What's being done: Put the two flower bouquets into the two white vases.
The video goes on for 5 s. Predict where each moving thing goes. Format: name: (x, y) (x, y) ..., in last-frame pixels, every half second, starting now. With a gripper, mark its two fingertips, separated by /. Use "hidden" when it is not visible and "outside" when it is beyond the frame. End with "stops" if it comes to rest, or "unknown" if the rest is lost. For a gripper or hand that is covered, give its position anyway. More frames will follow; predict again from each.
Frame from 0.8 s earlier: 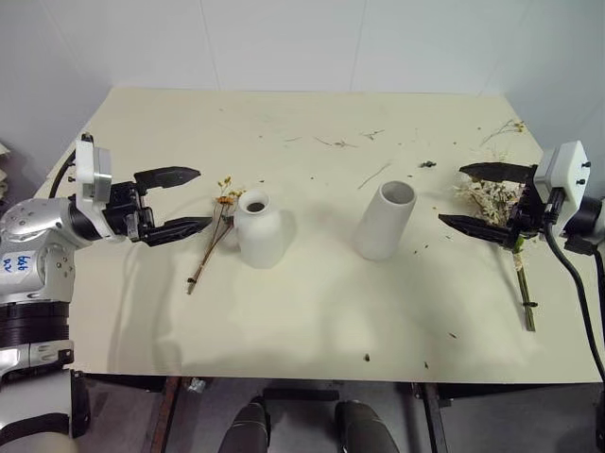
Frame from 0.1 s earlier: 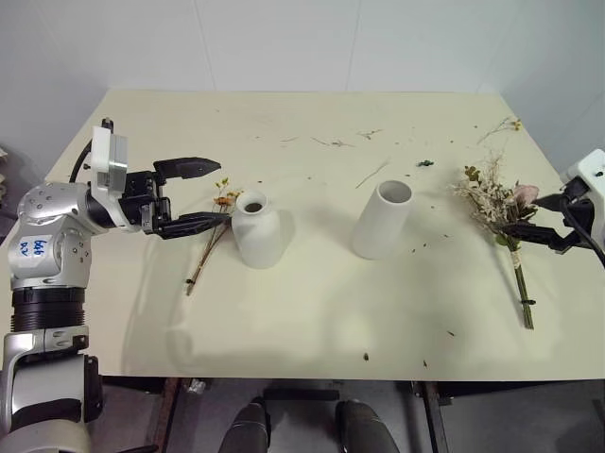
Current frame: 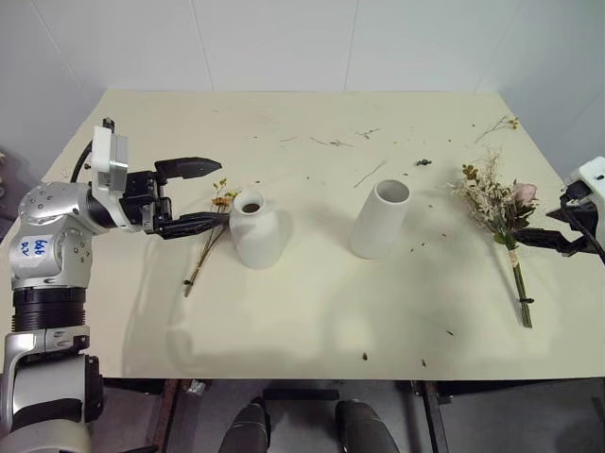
large bouquet with pink roses and white sprigs: (501, 219) (508, 166) (514, 112) (525, 40) (496, 43) (467, 45) (416, 89) (376, 121) stops
small bouquet of yellow and orange dried flowers: (213, 229) (213, 229) (213, 229) (213, 229) (213, 229) (213, 229) (213, 229) (213, 229) (213, 229) (207, 229) (200, 176)
left gripper: (222, 166)/(231, 217) (225, 165)/(234, 218) (228, 164)/(237, 219) (234, 164)/(243, 218) (233, 160)/(243, 213) (233, 157)/(243, 209) (197, 185)/(217, 223) (155, 220)/(184, 239) (197, 245)/(222, 258) (195, 251)/(206, 256) (187, 210)/(191, 212)
right gripper: (545, 214)/(511, 235) (534, 195)/(511, 209) (522, 175)/(511, 182) (489, 117)/(485, 120) (450, 120)/(445, 124) (410, 124)/(406, 128) (429, 149)/(419, 172) (470, 155)/(453, 200) (439, 169)/(425, 222) (422, 192)/(414, 247) (427, 187)/(416, 241)

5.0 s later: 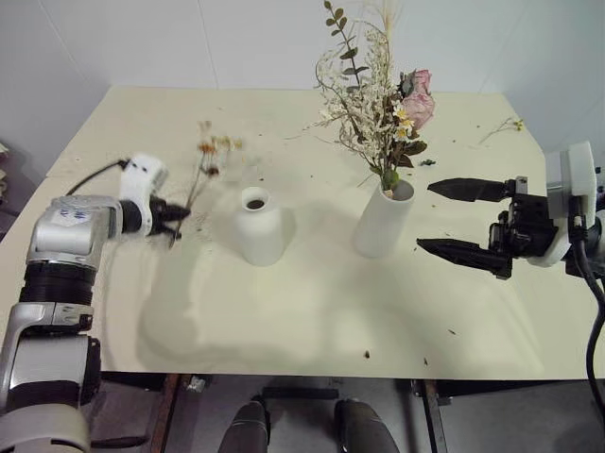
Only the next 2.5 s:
small bouquet of yellow and orange dried flowers: (200, 176) (184, 49) (235, 59) (256, 102) (270, 131) (279, 154)
left gripper: (187, 210)/(191, 212) (200, 111)/(204, 115) (249, 127)/(252, 130) (262, 167)/(267, 170) (226, 163)/(240, 187) (199, 162)/(220, 204)
right gripper: (427, 187)/(416, 241) (423, 182)/(409, 232) (424, 179)/(406, 226) (426, 182)/(406, 227) (434, 182)/(414, 226) (441, 182)/(421, 225)

